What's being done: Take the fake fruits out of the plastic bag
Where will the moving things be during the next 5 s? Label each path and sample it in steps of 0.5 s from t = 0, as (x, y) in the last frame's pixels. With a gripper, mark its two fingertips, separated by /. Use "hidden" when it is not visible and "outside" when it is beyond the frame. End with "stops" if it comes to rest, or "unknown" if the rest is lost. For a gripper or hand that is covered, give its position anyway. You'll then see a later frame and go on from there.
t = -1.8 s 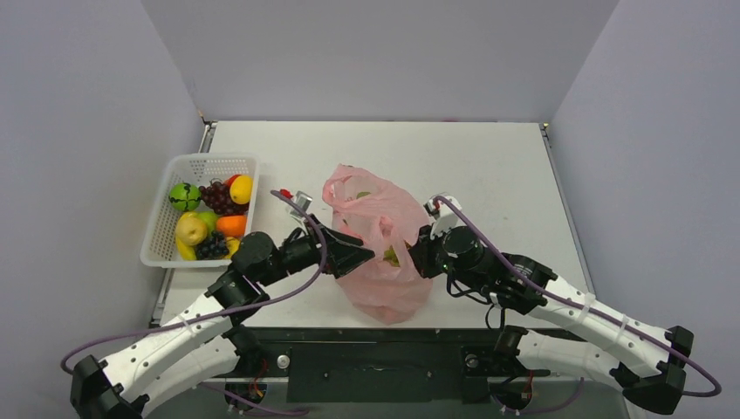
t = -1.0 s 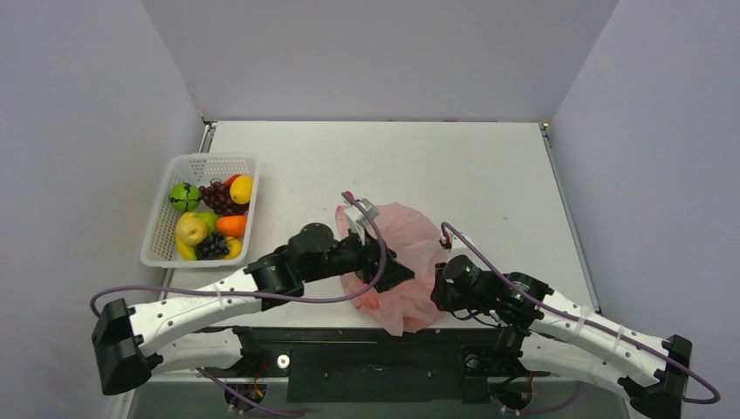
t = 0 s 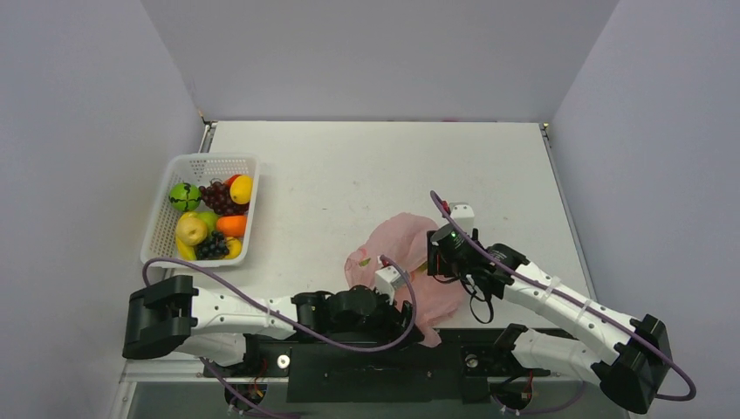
robot's left gripper: (404, 318)/(423, 335) (401, 278)/(424, 293) (382, 286)/(399, 312) (397, 268)/(420, 287) (401, 268)/(419, 277) (405, 264)/(416, 267) (396, 254)/(422, 257) (404, 256)/(419, 259) (412, 259)/(414, 260) (409, 255)/(416, 258) (399, 245)/(424, 250)
robot's right gripper: (434, 261)/(456, 260) (437, 258)/(439, 258) (429, 265)/(456, 263) (436, 296)/(438, 295) (435, 290)/(437, 289) stops

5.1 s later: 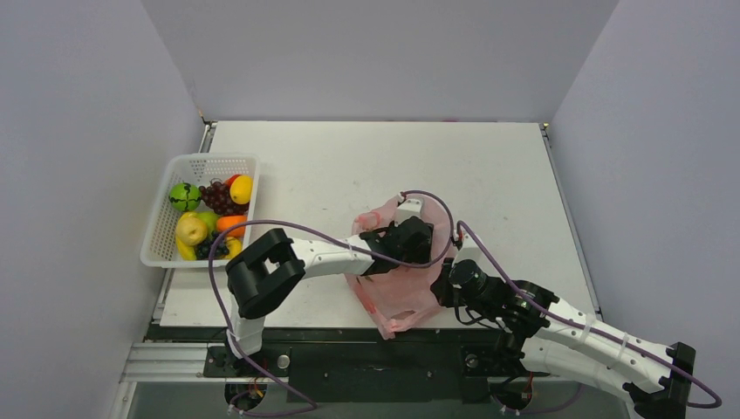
pink plastic bag: (400, 265) (401, 249) (400, 260) (402, 255) (399, 264) (397, 263) (396, 262) (395, 261) (394, 260) (375, 248) (370, 250)
green grape bunch: hidden (421, 252) (417, 251) (412, 258) (368, 244) (252, 202) (209, 201) (199, 207) (210, 216) stops
robot's left gripper: (399, 244)/(425, 250) (410, 239)/(417, 240) (409, 248)/(412, 249) (410, 254)/(413, 255) (390, 236)/(393, 238) (256, 193)/(259, 192) (204, 196)/(208, 195) (191, 201)/(205, 196) (193, 202)/(222, 190) (264, 219)/(283, 213) (304, 240)/(319, 240)
robot's right gripper: (432, 287)/(433, 287) (432, 285)/(433, 285) (432, 284)/(434, 284) (435, 280)/(437, 280) (435, 280)/(437, 280) (435, 279)/(437, 278) (433, 276)/(435, 276) (434, 273)/(435, 273) (433, 272)/(435, 272) (403, 255)/(405, 255) (395, 271)/(396, 270)

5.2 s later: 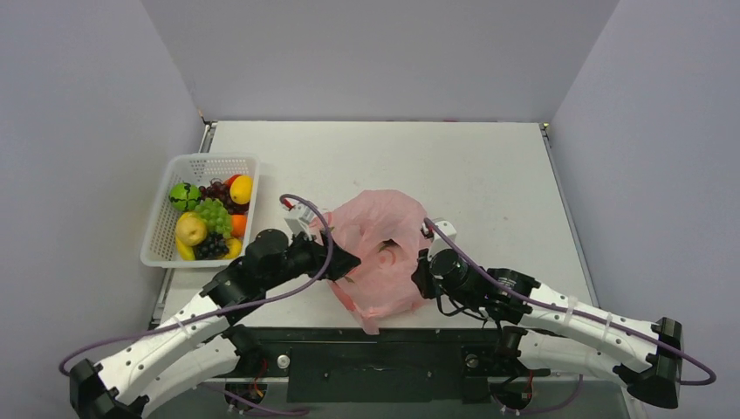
pink plastic bag: (375, 257) (383, 261) (384, 261) (386, 258) (389, 256) (391, 252) (393, 243) (393, 241) (391, 244) (395, 243) (402, 240)
dark round fruit: (387, 241) (390, 242) (393, 244) hidden hidden hidden hidden hidden hidden (389, 238) (327, 209)
robot's left gripper: (342, 255)/(359, 259) (353, 248)/(374, 253) (376, 256)/(396, 261) (386, 243)/(403, 246) (392, 242)/(408, 244) (389, 235)/(413, 235) (382, 225)/(406, 223) (386, 223)/(405, 225) (398, 231)/(415, 237) (395, 256)/(405, 267) (310, 216)/(329, 218)
robot's right gripper: (413, 277)/(415, 276) (415, 266)/(441, 260) (426, 254)/(436, 252) (426, 256)/(428, 256) (428, 254)/(430, 253) (431, 252)/(433, 252) (432, 250)/(434, 250) (430, 251)/(432, 251) (427, 250)/(429, 250) (438, 244)/(440, 244) (441, 243)/(443, 243)

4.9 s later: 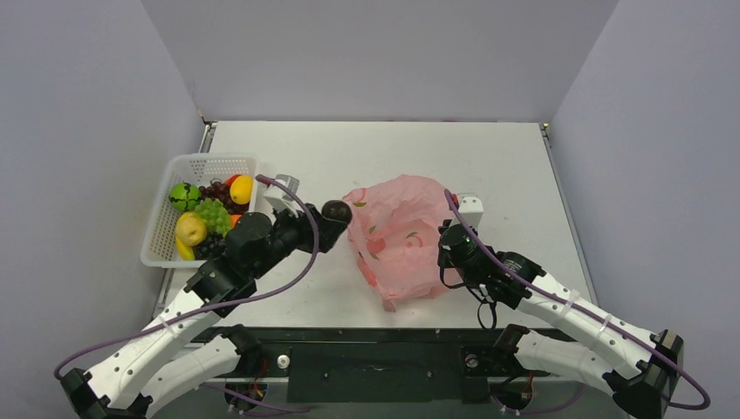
pink plastic bag: (402, 240) (402, 240) (402, 240) (402, 240) (400, 240) (400, 240) (400, 240) (402, 239) (418, 234) (432, 235) (431, 235)
dark round fruit: (336, 213) (261, 184) hidden hidden (220, 176) (220, 176) (220, 174) (221, 171) (221, 171) hidden hidden
robot's left gripper: (327, 219)/(345, 223) (248, 194)/(270, 187) (204, 178)/(222, 165) (207, 190)/(223, 178) (212, 186)/(228, 175) (212, 187)/(229, 176) (210, 189)/(231, 175) (209, 189)/(237, 171) (225, 179)/(255, 166) (256, 167)/(288, 164) (201, 159)/(242, 166)
robot's right gripper: (440, 243)/(443, 243) (441, 244)/(443, 244) (439, 245)/(441, 245) (434, 245)/(435, 245) (432, 246)/(434, 246) (431, 246)/(433, 246) (431, 247)/(433, 247) (431, 247)/(433, 247) (463, 228)/(469, 229) (479, 206)/(510, 212) (544, 192)/(586, 203)

